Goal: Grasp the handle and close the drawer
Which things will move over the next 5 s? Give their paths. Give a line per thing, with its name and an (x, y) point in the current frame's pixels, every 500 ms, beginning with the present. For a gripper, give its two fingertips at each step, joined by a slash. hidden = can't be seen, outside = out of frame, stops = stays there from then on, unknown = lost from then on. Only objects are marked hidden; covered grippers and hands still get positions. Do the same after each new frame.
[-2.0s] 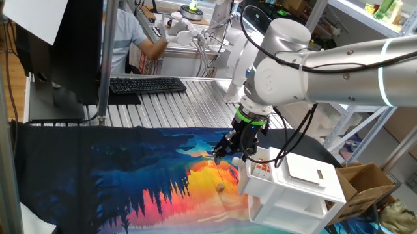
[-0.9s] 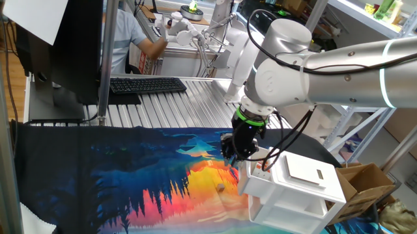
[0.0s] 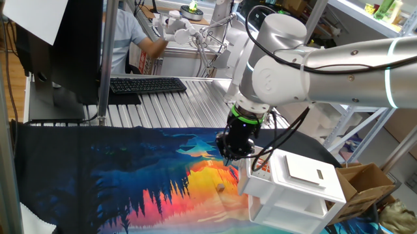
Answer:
gripper: (224, 165)/(224, 165) (224, 164)/(224, 164) (224, 164)/(224, 164) (224, 163)/(224, 163) (224, 159)/(224, 159) (223, 158)/(223, 158) stops

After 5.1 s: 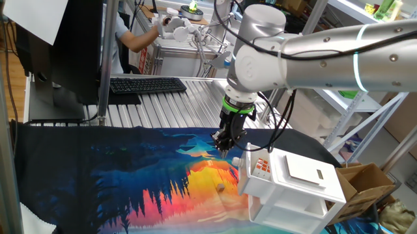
gripper: (221, 156)/(221, 156) (221, 152)/(221, 152) (221, 149)/(221, 149) (221, 149)/(221, 149) (221, 149)/(221, 149) (220, 149)/(220, 149) (222, 149)/(222, 149) (222, 149)/(222, 149) (222, 148)/(222, 148) stops

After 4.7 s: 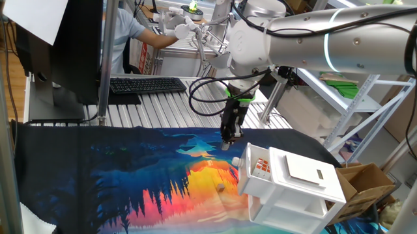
gripper: (223, 148)/(223, 148) (228, 147)/(228, 147) (232, 147)/(232, 147) (233, 149)/(233, 149) stops

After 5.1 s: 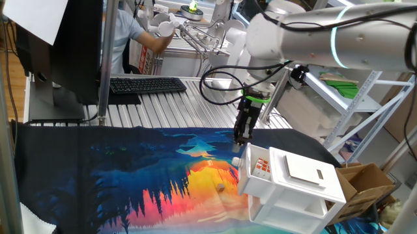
gripper: (234, 150)/(234, 150) (232, 148)/(232, 148) (233, 150)/(233, 150) (234, 148)/(233, 151) (234, 146)/(231, 152) (234, 149)/(231, 155) (234, 150)/(231, 156) (234, 155)/(231, 161) stops

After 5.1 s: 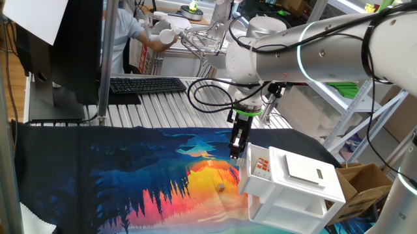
white plastic drawer: (272, 177) (273, 177) (277, 177) (281, 179) (287, 180) (293, 181) (294, 182) stops
gripper: (234, 158)/(233, 162) (235, 159)/(233, 163) (239, 157)/(238, 161) (243, 159)/(243, 163) (251, 159)/(251, 163) (253, 163)/(253, 167) (256, 163)/(256, 167) (257, 166)/(257, 170) stops

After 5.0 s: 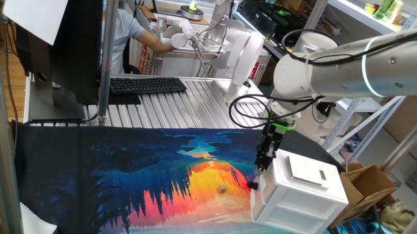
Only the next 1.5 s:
gripper: (255, 166)/(255, 173) (252, 158)/(252, 173) (241, 149)/(243, 165) (237, 145)/(244, 158)

